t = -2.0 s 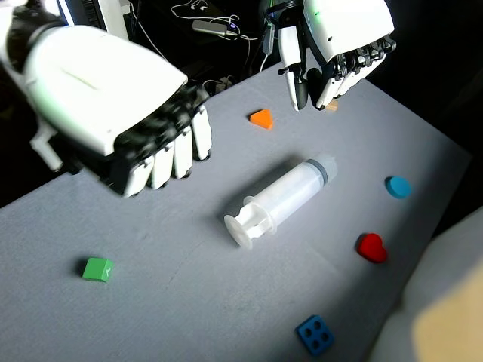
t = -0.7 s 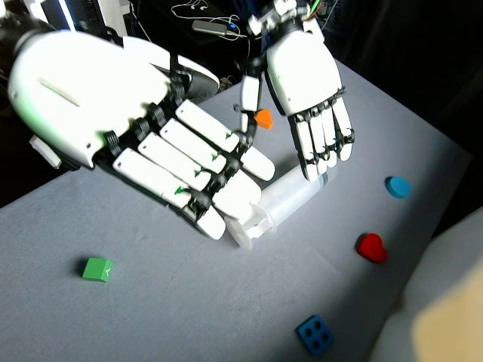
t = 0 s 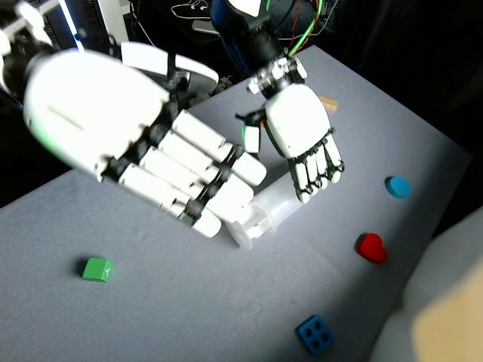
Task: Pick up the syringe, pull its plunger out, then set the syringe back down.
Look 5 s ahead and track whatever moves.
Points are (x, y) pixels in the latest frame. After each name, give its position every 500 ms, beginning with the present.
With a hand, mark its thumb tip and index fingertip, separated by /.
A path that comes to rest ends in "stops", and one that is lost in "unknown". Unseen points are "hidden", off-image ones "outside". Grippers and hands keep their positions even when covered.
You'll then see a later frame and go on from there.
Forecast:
large translucent plastic syringe: (281, 200) (281, 200) (281, 199) (281, 199) (281, 198) (281, 197) (276, 193) (273, 188) (286, 183) (292, 173) (292, 173)
left robot hand: (216, 80)/(263, 178) (220, 71)/(262, 173) (220, 81)/(257, 183) (220, 91)/(253, 193) (220, 93)/(252, 196) (220, 93)/(253, 196) (220, 94)/(252, 196) (220, 91)/(258, 193) (217, 87)/(279, 184) (206, 137)/(275, 210) (218, 158)/(278, 226)
right robot hand: (254, 169)/(304, 201) (253, 179)/(306, 209) (252, 183)/(307, 212) (252, 188)/(307, 215) (253, 192)/(309, 219) (253, 192)/(305, 219) (251, 188)/(290, 212) (250, 183)/(287, 210) (261, 174)/(302, 207) (266, 172)/(304, 205) (267, 172)/(306, 205)

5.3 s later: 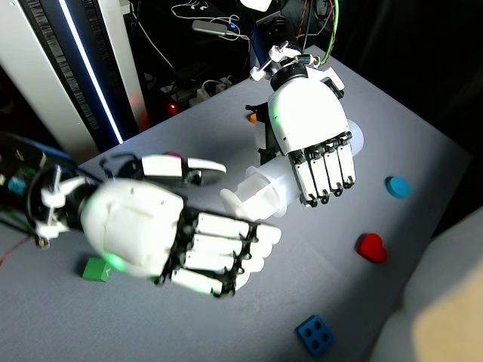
large translucent plastic syringe: (292, 173) (292, 173) (294, 172) (294, 172) (291, 170) (281, 173) (270, 177) (262, 182) (254, 187) (246, 191) (241, 194)
left robot hand: (225, 171)/(279, 236) (232, 183)/(285, 238) (242, 178)/(294, 235) (245, 178)/(295, 232) (243, 181)/(291, 219) (240, 180)/(253, 199) (223, 187)/(235, 205) (208, 196)/(220, 213) (195, 204)/(206, 222) (184, 211)/(194, 229) (175, 216)/(185, 234)
right robot hand: (267, 172)/(306, 205) (267, 172)/(306, 205) (269, 172)/(308, 204) (269, 172)/(308, 204) (266, 171)/(305, 204) (257, 172)/(293, 206) (251, 173)/(288, 209) (251, 173)/(288, 209) (252, 173)/(289, 209) stops

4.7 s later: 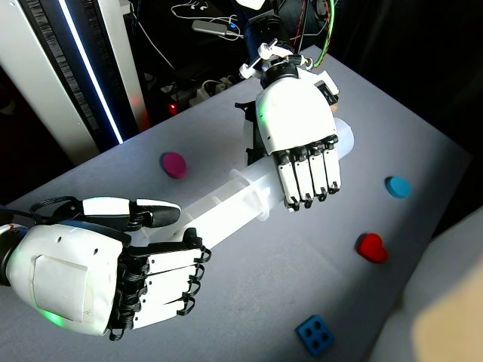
large translucent plastic syringe: (244, 192) (239, 195) (237, 196) (242, 195) (251, 195) (256, 195) (257, 195) (261, 202) (264, 210) (256, 216) (249, 223)
left robot hand: (180, 213)/(190, 232) (172, 218)/(182, 236) (168, 221)/(178, 240) (169, 222)/(188, 245) (171, 222)/(212, 255) (165, 176)/(230, 249) (155, 100)/(242, 233) (174, 111)/(234, 241) (192, 121)/(226, 250) (191, 127)/(234, 234) (191, 132)/(236, 237)
right robot hand: (254, 173)/(291, 209) (254, 173)/(292, 209) (256, 173)/(294, 209) (259, 173)/(297, 208) (263, 172)/(302, 207) (266, 172)/(305, 205) (268, 171)/(306, 204) (266, 174)/(307, 208) (265, 176)/(308, 211) (257, 184)/(297, 221) (252, 190)/(291, 228)

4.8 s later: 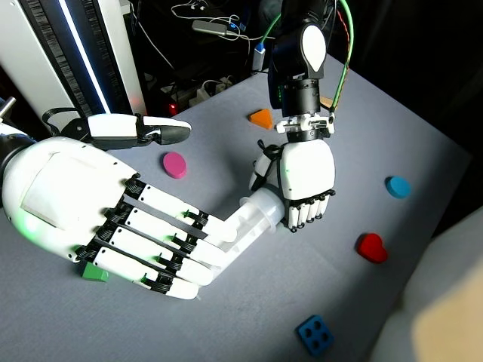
left robot hand: (190, 131)/(235, 236) (192, 134)/(236, 239) (192, 134)/(237, 239) (192, 134)/(238, 238) (191, 130)/(241, 231) (190, 121)/(246, 214) (189, 112)/(251, 197) (184, 107)/(245, 189) (182, 103)/(241, 179) stops
right robot hand: (253, 190)/(291, 228) (251, 189)/(290, 228) (246, 190)/(291, 235) (240, 192)/(292, 241) (239, 190)/(297, 243) (245, 186)/(308, 241) (251, 181)/(319, 239) (270, 176)/(367, 225) (265, 172)/(367, 218) (259, 163)/(370, 199) (257, 152)/(374, 175)

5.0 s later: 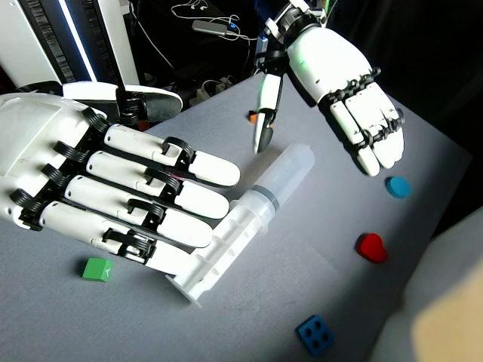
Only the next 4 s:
left robot hand: (182, 104)/(239, 176) (181, 101)/(239, 176) (181, 98)/(239, 173) (182, 97)/(240, 171) (182, 100)/(240, 172) (182, 99)/(241, 171) (182, 99)/(240, 171) (175, 135)/(206, 173) (170, 164)/(179, 174)
right robot hand: (257, 152)/(374, 175) (258, 146)/(371, 161) (260, 146)/(372, 160) (259, 146)/(370, 160) (260, 146)/(371, 159) (259, 146)/(371, 159) (257, 145)/(367, 159) (279, 141)/(342, 149) (297, 139)/(322, 141)

